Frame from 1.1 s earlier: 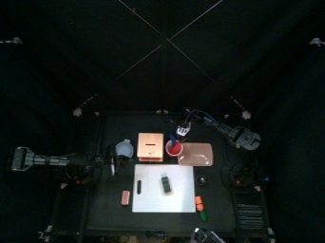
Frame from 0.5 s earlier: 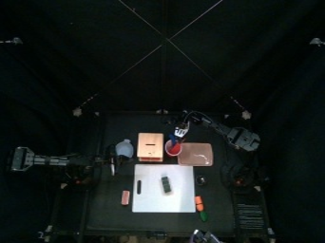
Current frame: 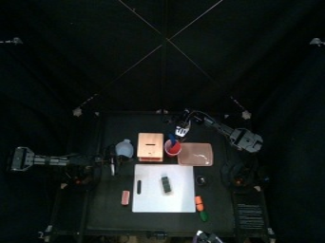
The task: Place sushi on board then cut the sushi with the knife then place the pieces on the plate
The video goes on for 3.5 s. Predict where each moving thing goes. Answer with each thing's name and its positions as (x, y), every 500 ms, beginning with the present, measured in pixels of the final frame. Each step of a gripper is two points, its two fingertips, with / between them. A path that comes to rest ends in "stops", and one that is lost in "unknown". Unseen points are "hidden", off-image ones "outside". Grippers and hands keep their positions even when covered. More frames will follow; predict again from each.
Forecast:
red plastic knife: (176, 146) (178, 145) (182, 142) (182, 147) (181, 154) (178, 160) (173, 166) (169, 171)
left gripper: (130, 161)/(129, 158) (130, 161)/(129, 158) (130, 161)/(129, 158) (133, 163)/(132, 159) (137, 165)/(137, 160) (142, 169)/(142, 162) (148, 173)/(149, 165) (154, 176)/(154, 168)
right gripper: (178, 141)/(181, 143) (181, 140)/(183, 142) (187, 137)/(189, 139) (189, 142)/(191, 144) (190, 151)/(190, 153) (187, 158)/(187, 160) (181, 164)/(181, 166) (176, 169)/(177, 171)

